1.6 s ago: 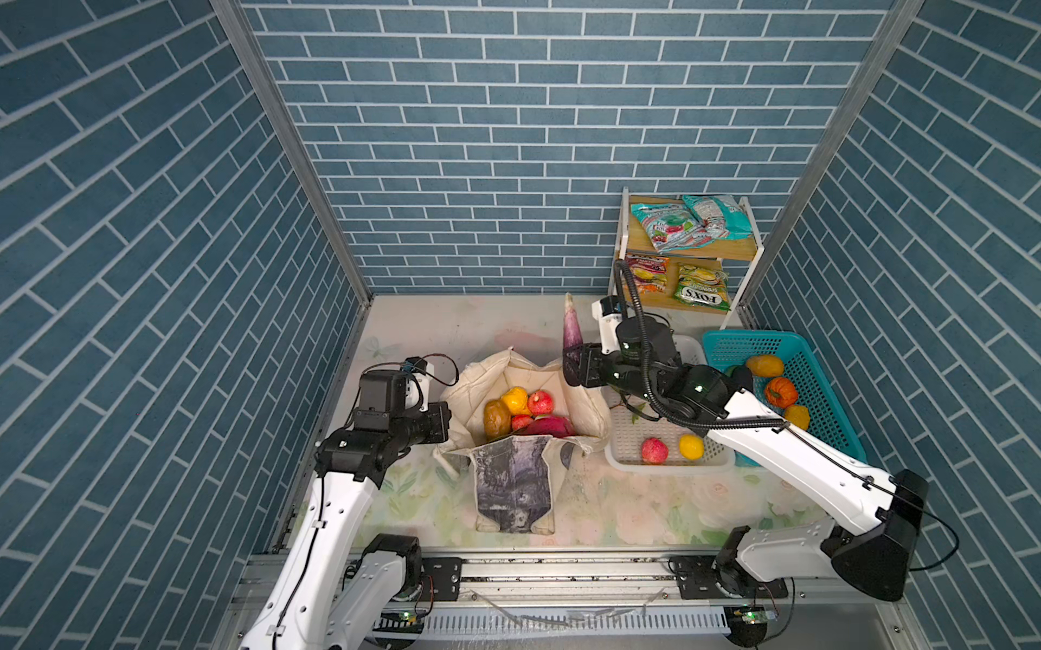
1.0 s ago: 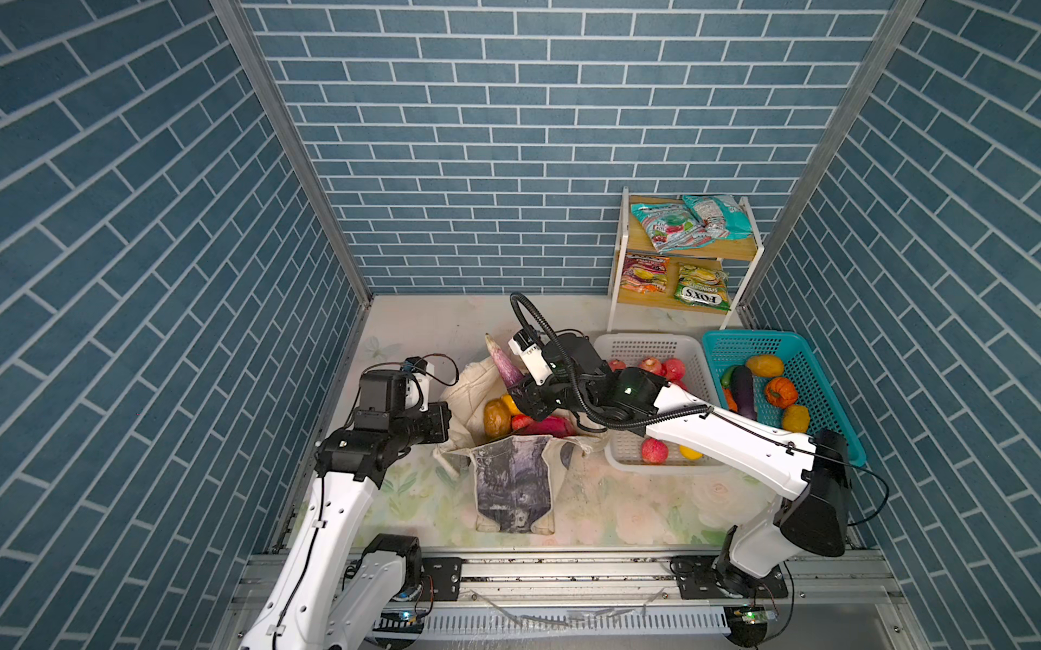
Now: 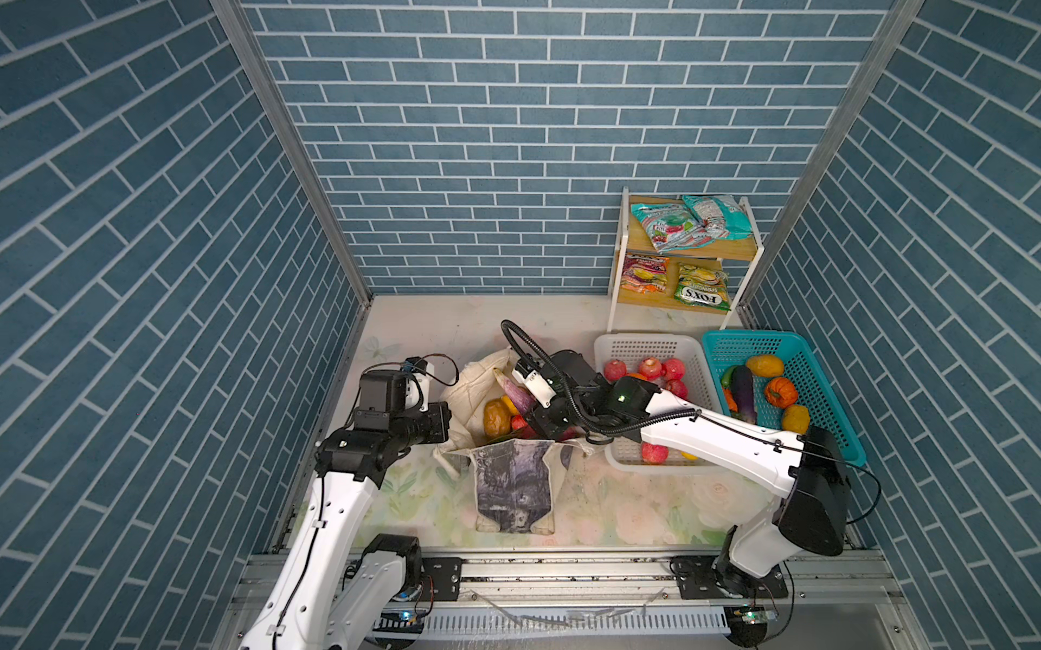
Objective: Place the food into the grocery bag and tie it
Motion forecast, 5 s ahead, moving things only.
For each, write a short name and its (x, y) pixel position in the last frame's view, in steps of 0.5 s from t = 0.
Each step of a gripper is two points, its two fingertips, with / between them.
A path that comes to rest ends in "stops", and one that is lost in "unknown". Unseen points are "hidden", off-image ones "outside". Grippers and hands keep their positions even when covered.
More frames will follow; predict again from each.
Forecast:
light purple eggplant: (519, 396) (524, 414) (527, 427) stops
robot's right gripper: (525, 418)/(535, 408) (515, 430)/(544, 399) (575, 373)/(617, 346) (717, 352)/(769, 365) (754, 371)/(797, 399) (756, 378)/(792, 407) (741, 389)/(772, 414) (735, 395)/(761, 416) (735, 388)/(757, 407) (735, 389)/(751, 403) (759, 377)/(774, 389)

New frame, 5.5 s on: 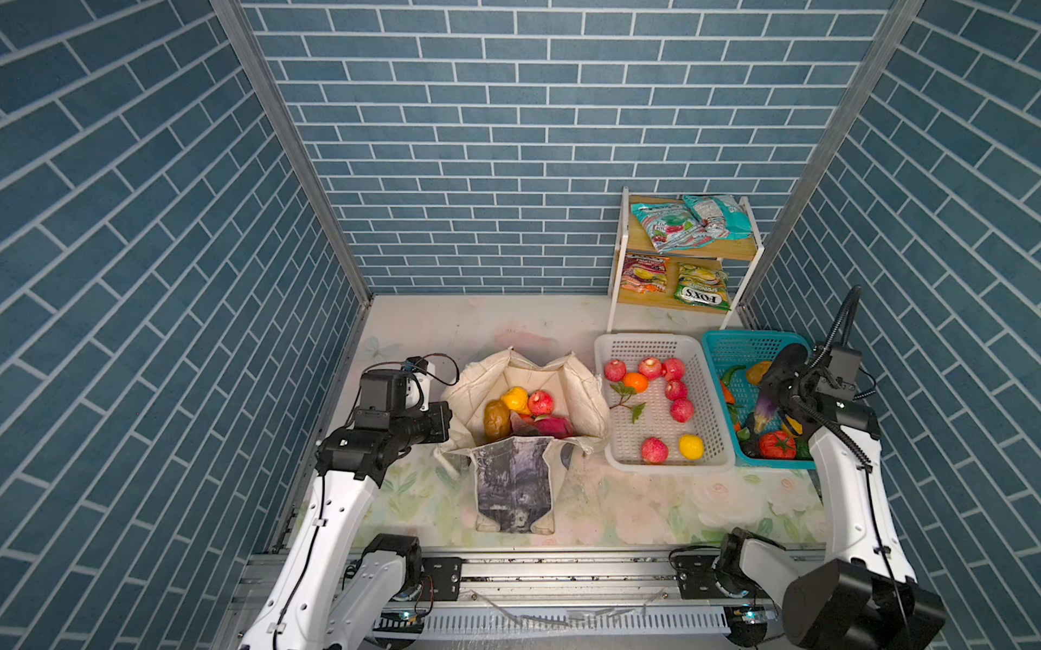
dark purple eggplant: (776, 385) (738, 393) (667, 379) (579, 363) (533, 365) (521, 382) (519, 396) (523, 402) (533, 397) stops
robot's right gripper: (767, 376)/(781, 389) (735, 391)/(748, 402) (666, 379)/(679, 385) (571, 366)/(586, 362) (523, 385)/(537, 375) (515, 395)/(528, 384) (520, 415)/(532, 403) (520, 422)/(534, 407) (532, 401)/(554, 378) (646, 335)/(681, 328) (689, 329)/(719, 340)

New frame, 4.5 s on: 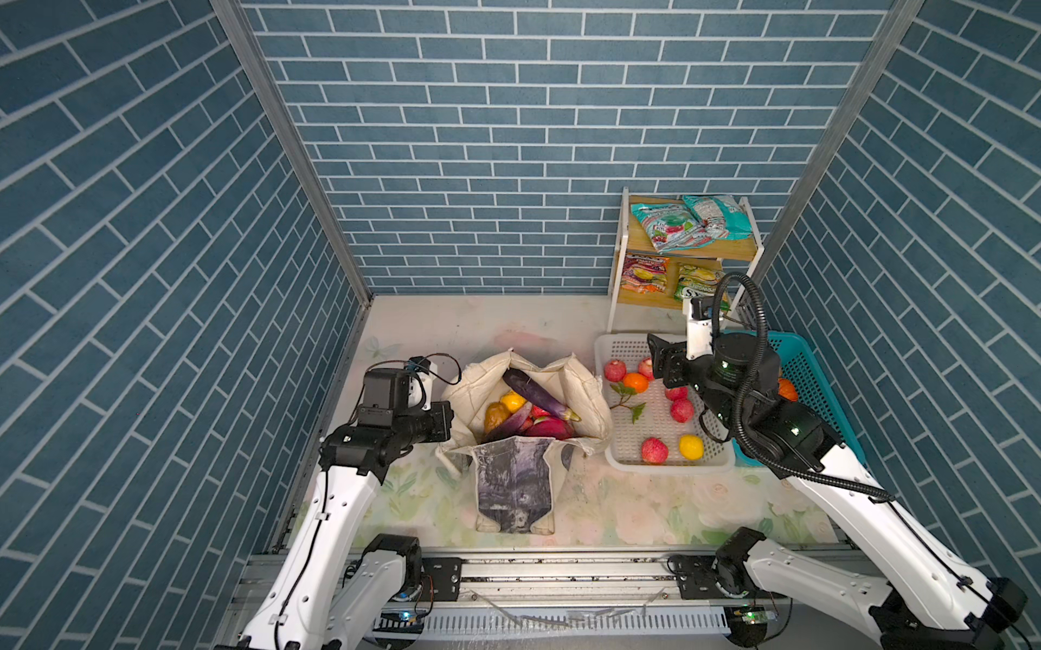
teal snack packet: (670, 226) (670, 226) (670, 226) (670, 226) (670, 226) (670, 226) (672, 224) (698, 221) (691, 252) (619, 325) (553, 376)
robot's right gripper: (650, 336)/(685, 330) (690, 328)/(720, 340) (713, 270)/(731, 291) (700, 234)/(713, 254) (707, 225)/(719, 247) (698, 228)/(706, 244) (699, 234)/(699, 235) (724, 189)/(724, 190) (714, 196)/(714, 196) (615, 299)/(616, 299) (544, 357)/(544, 357)

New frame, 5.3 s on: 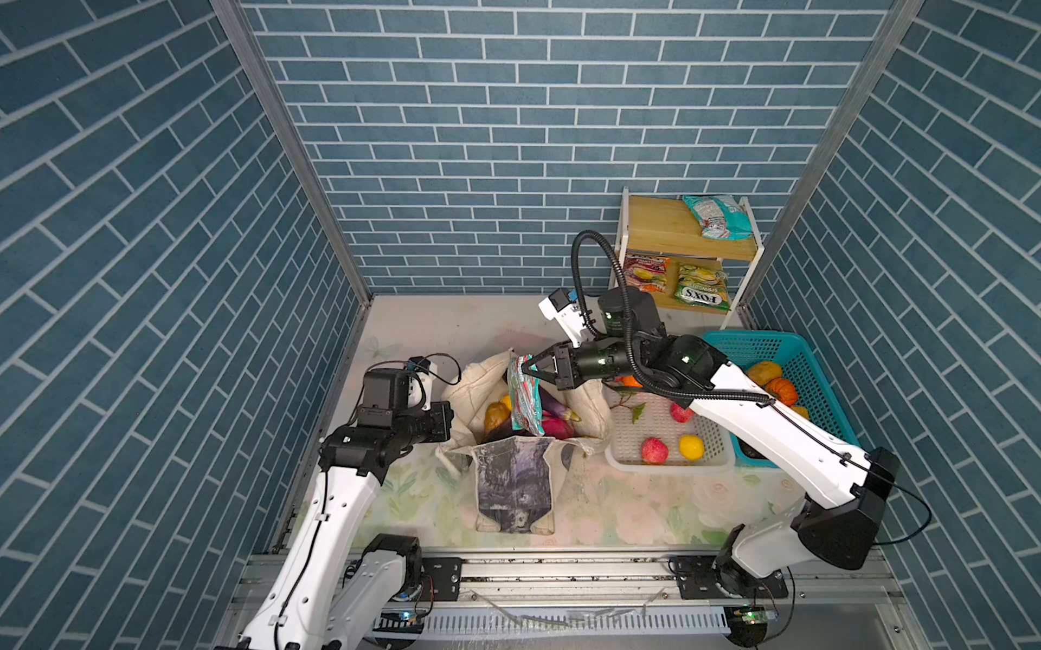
dark purple eggplant: (538, 393) (538, 393) (538, 393) (538, 393) (538, 393) (515, 392) (504, 351) (514, 378) stops
teal snack packet: (524, 395) (522, 408) (506, 416) (503, 416) (503, 416) (488, 415) (485, 393) (497, 403) stops
cream canvas tote bag with dark print: (520, 435) (520, 435) (520, 435) (520, 435) (520, 435) (510, 409) (507, 366) (514, 386) stops
robot's left gripper: (453, 414)/(453, 414) (453, 414)/(453, 414) (453, 414)/(453, 414) (453, 414)/(453, 414) (453, 414)/(453, 414) (451, 403)/(451, 403) (456, 351)/(456, 351) (470, 371)/(471, 370) (437, 365)/(462, 357) (370, 380)/(406, 366) (421, 428)/(434, 408)
robot's right gripper: (524, 367)/(524, 367) (514, 382)/(514, 382) (507, 395)/(524, 388) (568, 368)/(593, 359) (601, 424)/(627, 421) (578, 394)/(579, 394) (558, 353)/(559, 353) (559, 356)/(559, 356) (559, 355)/(560, 355) (573, 357)/(573, 357) (581, 359)/(582, 359)

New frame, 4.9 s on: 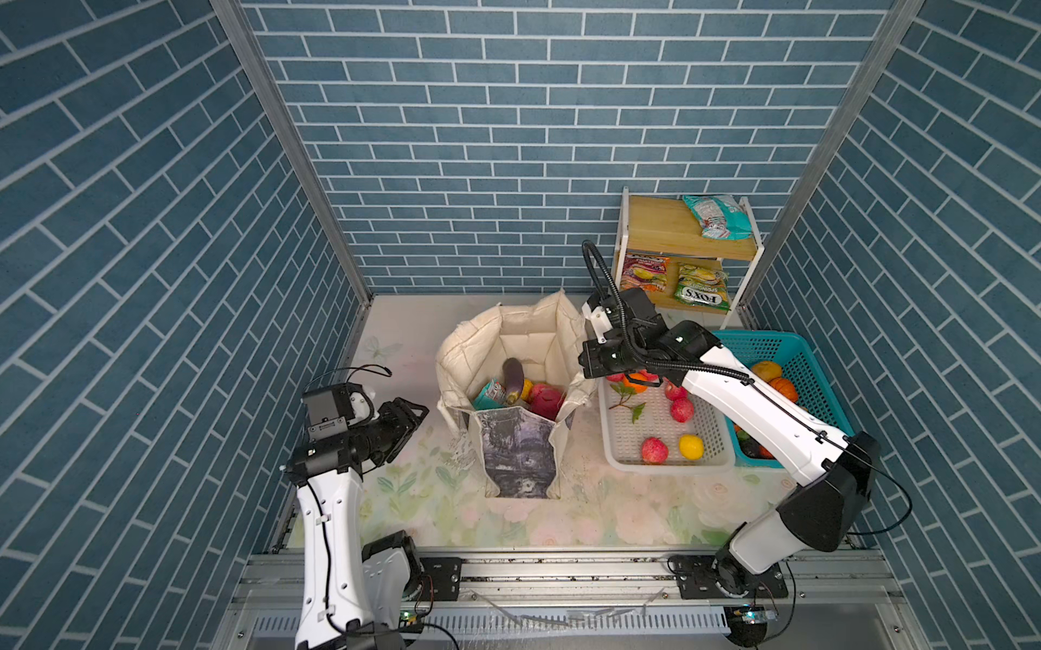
robot's left gripper: (412, 430)/(427, 409) (431, 425)/(442, 406) (448, 417)/(458, 402) (454, 418)/(462, 409) (448, 404)/(450, 401) (413, 375)/(415, 373) (406, 361)/(408, 358) (395, 361)/(397, 359) stops
robot's right gripper: (581, 359)/(582, 359) (582, 360)/(583, 360) (581, 360)/(582, 360) (581, 360)/(581, 360) (581, 360)/(581, 360) (581, 360)/(582, 360) (595, 334)/(615, 331) (641, 352)/(658, 357) (611, 364)/(623, 369) (598, 375)/(611, 380) (599, 381)/(606, 384)

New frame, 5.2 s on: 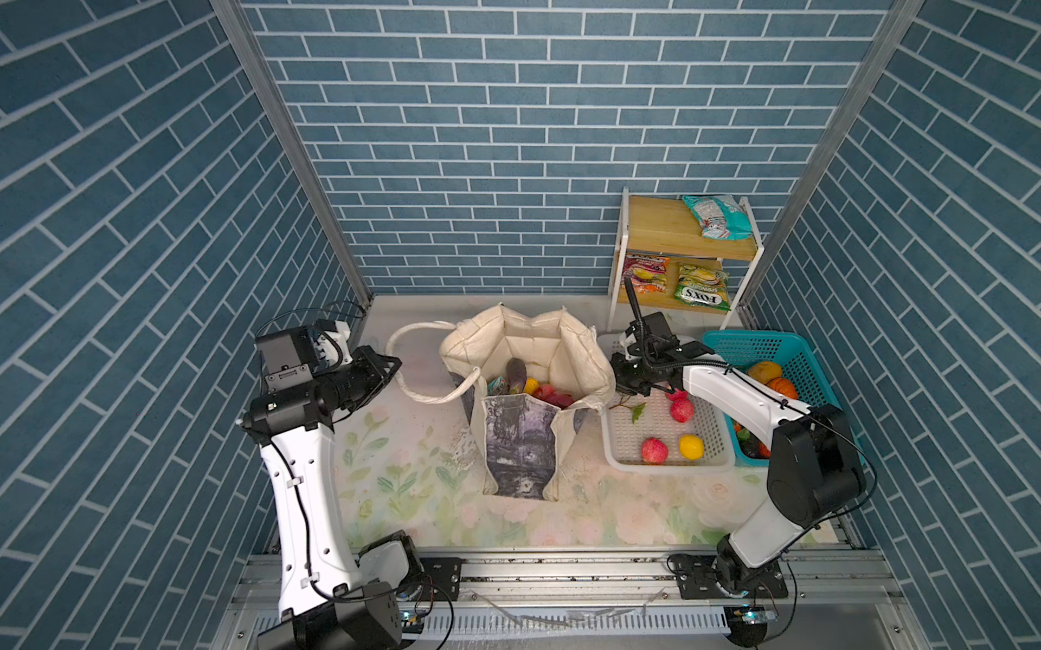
robot's left gripper: (397, 363)/(399, 361) (395, 359)/(397, 357) (407, 325)/(409, 323) (471, 306)/(474, 304) (506, 302)/(509, 300) (521, 314)/(524, 312) (507, 333)/(526, 324) (477, 326)/(496, 315) (500, 323)/(511, 313) stops
robot's right gripper: (600, 381)/(606, 384) (624, 368)/(626, 369) (625, 316)/(627, 316) (551, 313)/(552, 313) (520, 318)/(522, 318) (503, 315)/(504, 314) (505, 294)/(506, 294) (507, 301)/(508, 301) (502, 322)/(502, 321) (505, 332)/(506, 331) (504, 341)/(505, 340)

